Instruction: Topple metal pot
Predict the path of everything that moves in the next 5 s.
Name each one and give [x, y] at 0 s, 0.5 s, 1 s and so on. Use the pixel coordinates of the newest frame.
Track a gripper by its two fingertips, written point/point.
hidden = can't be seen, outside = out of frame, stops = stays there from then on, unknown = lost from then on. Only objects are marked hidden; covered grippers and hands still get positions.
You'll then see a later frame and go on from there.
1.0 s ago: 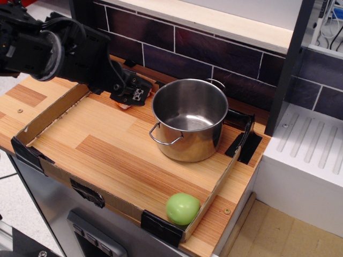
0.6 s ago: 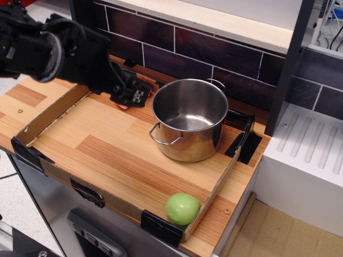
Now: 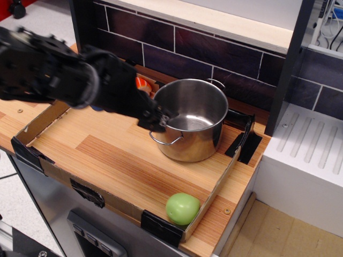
metal pot: [189, 120] [190, 117] [190, 114] [188, 114] [160, 117] [106, 111] [74, 112] [64, 120] [65, 122] [67, 124] [67, 124]
black robot gripper: [163, 130]/[173, 116] [179, 141]/[187, 126] [181, 141]/[187, 126] [176, 138]/[181, 123] [152, 118]/[159, 105] [113, 98]/[123, 87] [95, 111]/[105, 102] [89, 140]/[103, 132] [95, 117]/[108, 108] [100, 94]/[114, 84] outside

